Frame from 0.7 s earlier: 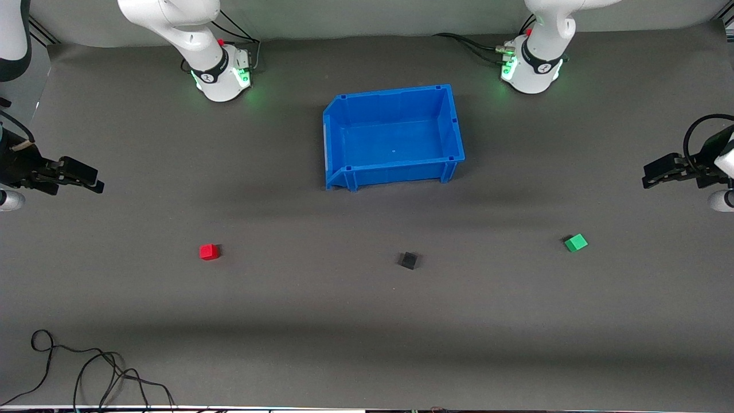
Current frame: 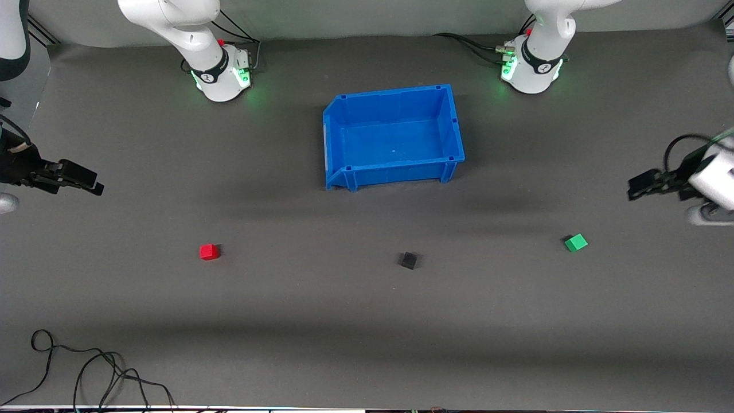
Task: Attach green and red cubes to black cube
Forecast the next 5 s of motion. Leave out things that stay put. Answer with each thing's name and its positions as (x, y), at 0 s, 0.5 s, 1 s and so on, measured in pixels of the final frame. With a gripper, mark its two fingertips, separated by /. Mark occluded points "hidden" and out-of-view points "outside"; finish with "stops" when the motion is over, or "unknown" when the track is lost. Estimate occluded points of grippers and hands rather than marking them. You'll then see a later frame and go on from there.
red cube: (209, 252) (209, 252) (209, 252) (209, 252) (209, 252) (208, 255) (216, 261) (259, 262) (324, 259) (367, 253) (384, 247)
green cube: (576, 242) (576, 242) (576, 242) (576, 242) (576, 242) (574, 247) (549, 255) (495, 256) (446, 258) (429, 261) (423, 261)
robot's left gripper: (628, 198)/(674, 198) (586, 227)/(623, 227) (563, 241)/(593, 239) (578, 247)/(604, 235) (569, 251)/(588, 241) (576, 255)/(586, 249) (547, 267)/(555, 258) (490, 266)/(494, 254) (446, 269)/(448, 257) (430, 271)/(432, 259) (425, 269)/(427, 258)
robot's right gripper: (60, 189)/(100, 191) (94, 190)/(108, 221) (154, 217)/(158, 252) (192, 237)/(192, 268) (203, 242)/(202, 271) (208, 251)/(208, 264) (208, 257)/(207, 270) (260, 252)/(260, 267) (331, 252)/(328, 266) (368, 250)/(363, 262) (388, 241)/(383, 253)

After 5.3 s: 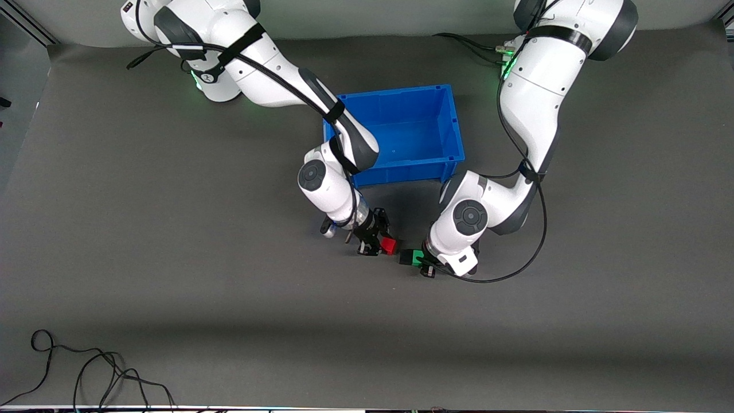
robot's left gripper: (420, 266)/(422, 255) (419, 267)/(421, 255) (418, 266)/(420, 255) (418, 272)/(421, 254) (444, 284)/(448, 254) (513, 286)/(525, 255) (580, 247)/(609, 228) (607, 215)/(647, 207) (621, 201)/(665, 196) (624, 197)/(671, 194) (624, 195)/(669, 193)
robot's right gripper: (389, 240)/(384, 252) (387, 241)/(384, 253) (387, 248)/(384, 260) (391, 252)/(389, 266) (387, 241)/(383, 271) (321, 224)/(329, 258) (198, 201)/(223, 230) (106, 186)/(141, 204) (43, 188)/(86, 192) (39, 190)/(84, 191) (44, 188)/(88, 187)

